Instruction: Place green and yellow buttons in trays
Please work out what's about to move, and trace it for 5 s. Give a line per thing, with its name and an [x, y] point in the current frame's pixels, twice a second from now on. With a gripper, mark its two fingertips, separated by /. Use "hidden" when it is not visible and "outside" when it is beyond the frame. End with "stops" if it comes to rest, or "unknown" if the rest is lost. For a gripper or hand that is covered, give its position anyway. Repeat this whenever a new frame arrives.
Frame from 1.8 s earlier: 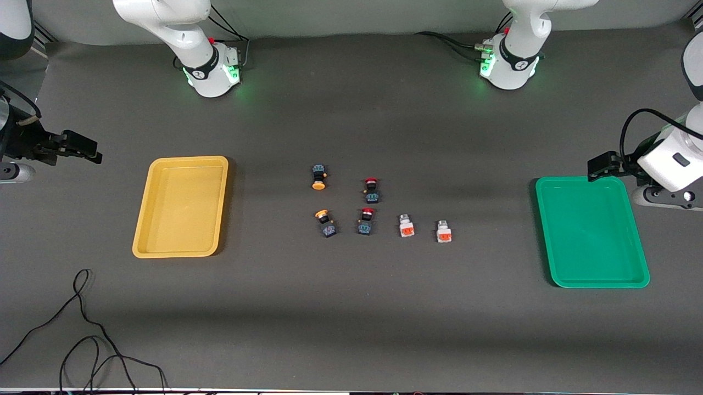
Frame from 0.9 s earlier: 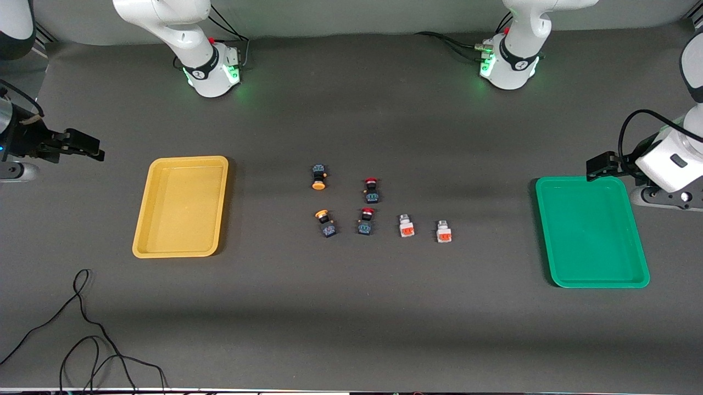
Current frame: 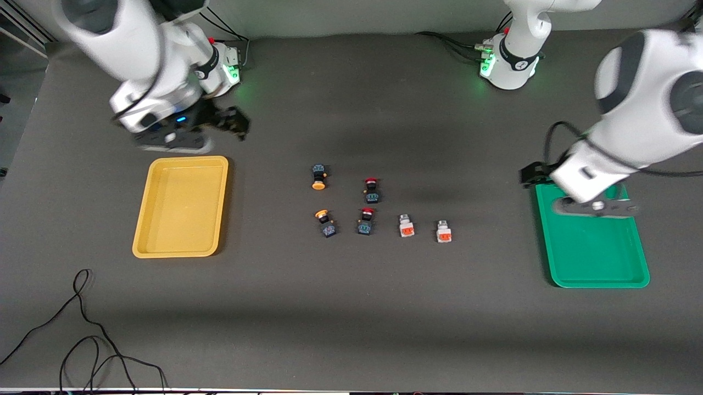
yellow-capped black button: [319, 177] [319, 177] [319, 177] hidden hidden hidden hidden [302, 162] [200, 177] [127, 189] [151, 199]
white and orange button: [444, 230] [444, 230] hidden hidden hidden hidden hidden hidden [659, 220] [629, 238] [614, 238]
robot's left gripper: [524, 185]/[566, 188] [460, 211]/[496, 212] [435, 227]/[466, 229] [431, 228]/[460, 229] [433, 229]/[455, 230] [436, 231]/[449, 232] [461, 220]/[476, 220] [548, 200]/[567, 200] [643, 213]/[662, 216] [618, 234]/[633, 237] [604, 235]/[619, 238]
robot's right gripper: [204, 134]/[243, 136] [258, 116]/[296, 119] [283, 149]/[316, 150] [300, 172]/[329, 174] [302, 180]/[329, 182] [308, 183]/[325, 184] [313, 185]/[322, 185] [297, 165]/[308, 166] [195, 186]/[207, 186] [124, 197]/[135, 196] [151, 209]/[160, 207]

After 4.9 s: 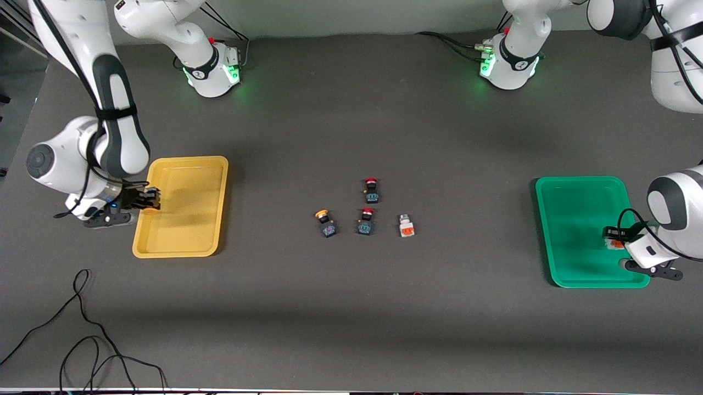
yellow-capped black button: [325, 223] [325, 223] [325, 223] [325, 223] [325, 223] [325, 223] hidden hidden hidden [255, 207] [183, 193]
white and orange button: [406, 225] [406, 225] [406, 225] [406, 225] [406, 225] [406, 225] [406, 225] [406, 225] hidden hidden [427, 214]
robot's left gripper: [604, 235]/[618, 238] [604, 235]/[621, 238] [604, 235]/[637, 240] [632, 218]/[669, 226] [586, 210]/[625, 212] [474, 219]/[510, 214] [414, 231]/[444, 224] [400, 232]/[428, 226] [392, 232]/[419, 227] [398, 232]/[412, 230] [409, 229]/[423, 225]
robot's right gripper: [147, 207]/[157, 206] [151, 216]/[169, 213] [121, 224]/[151, 216] [145, 225]/[181, 217] [258, 215]/[293, 211] [300, 217]/[332, 210] [310, 231]/[338, 222] [319, 231]/[331, 227] [306, 225]/[319, 223] [252, 212]/[267, 212] [157, 194]/[172, 194]

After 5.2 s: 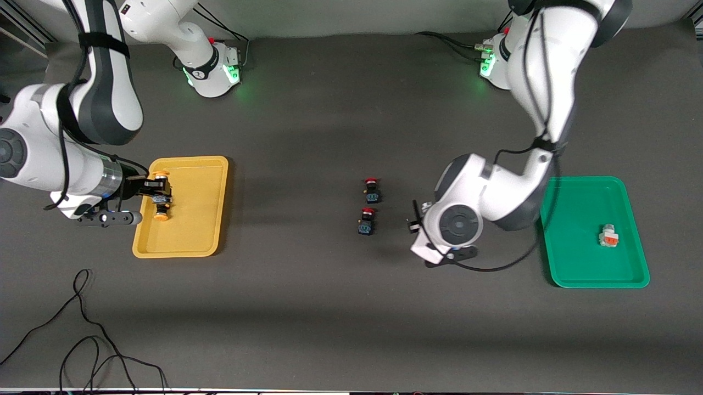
yellow-capped black button: [160, 188] [179, 202] [199, 208] stops
white and orange button: [427, 214] [514, 206] [588, 214] [594, 225] [580, 230] [576, 232] stops
robot's left gripper: [425, 222]/[440, 218] [510, 215]/[529, 212] [576, 221]/[596, 221] [582, 232]/[600, 233] [568, 237]/[585, 238] [568, 235]/[588, 236] [568, 234]/[601, 235] [600, 207]/[642, 209] [621, 171]/[669, 173] [610, 162]/[658, 166] [608, 163]/[656, 167]
robot's right gripper: [155, 194]/[169, 193] [176, 205]/[188, 205] [186, 210]/[203, 211] [172, 211]/[202, 208] [143, 194]/[178, 188] [117, 181]/[157, 177] [97, 169]/[137, 166] [76, 159]/[115, 157] [70, 159]/[109, 158] stops

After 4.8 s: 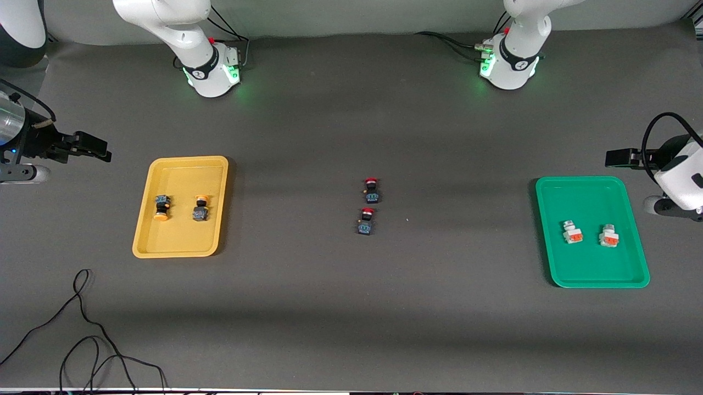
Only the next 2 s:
robot's left gripper: [610, 162]/[657, 166] [601, 164]/[650, 168] [590, 164]/[641, 167] [588, 164]/[636, 170] [576, 170]/[622, 178]

